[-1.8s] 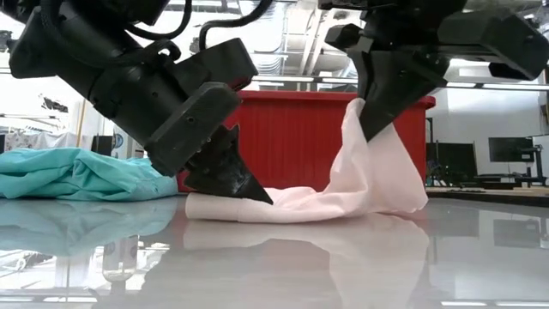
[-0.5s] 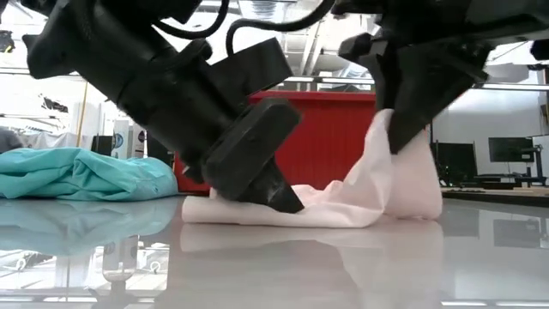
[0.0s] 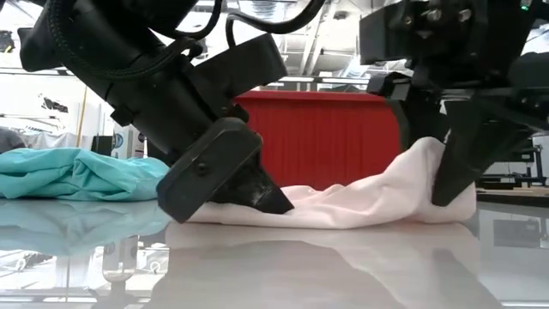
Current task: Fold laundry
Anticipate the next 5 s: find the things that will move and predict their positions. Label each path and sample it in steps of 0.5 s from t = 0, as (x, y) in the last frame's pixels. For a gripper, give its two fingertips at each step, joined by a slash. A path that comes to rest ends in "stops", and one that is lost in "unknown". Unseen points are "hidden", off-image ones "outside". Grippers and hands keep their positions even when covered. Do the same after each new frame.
pale pink cloth: (353, 197) (355, 199) (340, 194) (324, 189) (309, 185) (291, 181) (273, 178) (262, 173) (244, 164) (252, 175) (252, 178)
robot's left gripper: (266, 238)/(266, 238) (261, 243)/(261, 243) (253, 251)/(253, 251) (257, 250)/(257, 250) (270, 244)/(270, 244) (276, 238)/(276, 238) (247, 182)/(247, 182) (193, 189)/(193, 189) (187, 206)/(187, 206) (204, 201)/(204, 201) (214, 196)/(214, 196)
robot's right gripper: (446, 206)/(411, 189) (469, 237)/(435, 215) (453, 220)/(450, 218) (428, 182)/(426, 180) (347, 127)/(347, 126) (292, 119)/(291, 118) (279, 114)/(278, 113) (264, 106)/(263, 105) (234, 99)/(234, 98) (228, 118)/(228, 117) (227, 122)/(225, 120)

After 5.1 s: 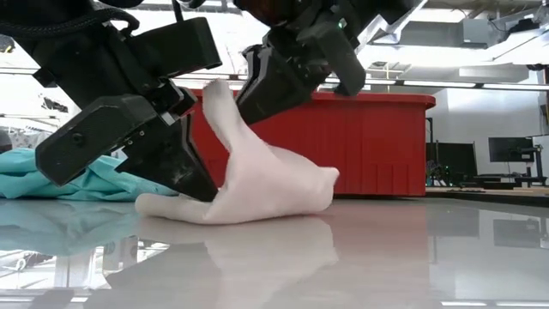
pale pink cloth: (252, 179) (247, 196) (245, 196) (238, 196) (234, 197) (233, 198) (253, 195) stops
robot's left gripper: (214, 196)/(214, 196) (210, 199)/(210, 199) (209, 198)/(209, 198) (200, 116)/(200, 116) (227, 119)/(227, 119) (203, 191)/(203, 191) (201, 192)/(201, 192) (201, 193)/(201, 193) (219, 148)/(219, 148) (216, 105)/(218, 101) (205, 160)/(217, 153)
robot's right gripper: (231, 127)/(228, 125) (253, 144)/(242, 137) (252, 196)/(248, 193) (249, 211)/(246, 208) (244, 209)/(241, 206) (245, 206)/(243, 203) (298, 147)/(295, 145) (280, 142)/(274, 146) (278, 146)/(273, 156) (383, 100)/(362, 121) outside/(450, 26)

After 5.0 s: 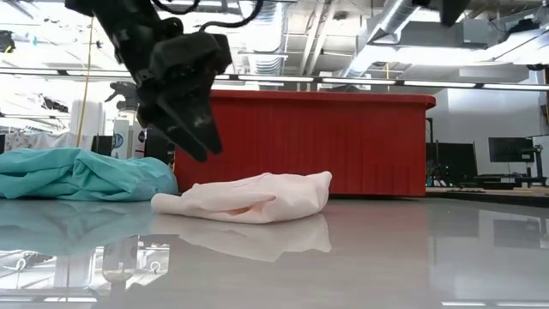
pale pink cloth: (250, 198) (251, 198) (257, 198) (278, 197) (266, 184) (203, 138) (133, 103) (118, 122) (112, 136) (107, 143) (103, 150)
robot's left gripper: (205, 160)/(217, 153) (209, 168)/(227, 157) (199, 226)/(220, 227) (220, 240)/(222, 240) (251, 167)/(251, 167) (199, 89)/(199, 89) (120, 85)/(120, 85) (104, 109)/(104, 109) (97, 121)/(100, 120) (76, 130)/(91, 127) (165, 50)/(173, 39)
robot's right gripper: outside/(450, 26) outside/(491, 3) outside outside outside outside outside outside/(505, 17) outside/(500, 10) stops

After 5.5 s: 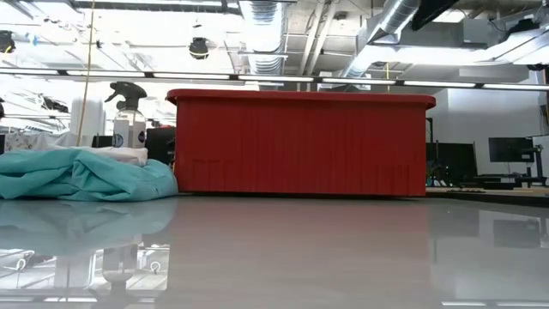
dark grey shorts: hidden hidden hidden hidden hidden hidden (293, 108) (292, 109) (293, 104) (297, 86) (305, 65)
robot's left gripper: outside (276, 56)/(281, 51) (271, 77)/(278, 73) (292, 119)/(297, 122) (284, 146)/(288, 150) (272, 134)/(272, 134) (271, 61)/(271, 61) (267, 55)/(267, 55) (266, 43)/(266, 43) (265, 16)/(265, 16) outside
robot's right gripper: (406, 28)/(408, 31) (376, 45)/(388, 40) (385, 39)/(399, 47) (387, 52)/(401, 61) (389, 54)/(402, 61) (385, 56)/(398, 64) (361, 59)/(372, 66) (319, 93)/(331, 95) (324, 121)/(337, 118) (336, 88)/(337, 88) (357, 5)/(358, 5)

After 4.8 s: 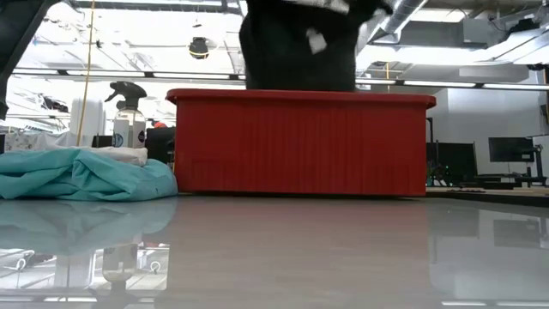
dark grey shorts: (300, 70) (311, 56) (322, 42) (346, 45) (377, 60) (408, 75) (350, 93) (281, 103) (274, 120) hidden (90, 17)
robot's right gripper: (347, 31)/(348, 31) outside outside outside outside outside outside outside outside outside outside

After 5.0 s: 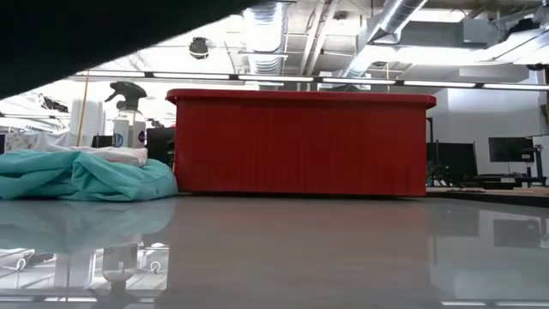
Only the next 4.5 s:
dark grey shorts: (90, 17) (222, 115) (274, 174) (274, 206) (274, 227) stops
robot's left gripper: outside (174, 70)/(174, 70) (170, 115)/(170, 115) (192, 114)/(193, 111) (207, 90)/(205, 90) (232, 90)/(219, 87) (238, 111)/(222, 109) (230, 139)/(213, 138) (244, 142)/(228, 143) (234, 158)/(215, 161)
robot's right gripper: outside (457, 60)/(458, 60) (415, 101)/(418, 101) (404, 108)/(414, 106) (401, 95)/(408, 97) (388, 64)/(371, 75) (371, 134)/(352, 141) (382, 139)/(363, 149) (374, 165)/(355, 170) (369, 169)/(349, 172)

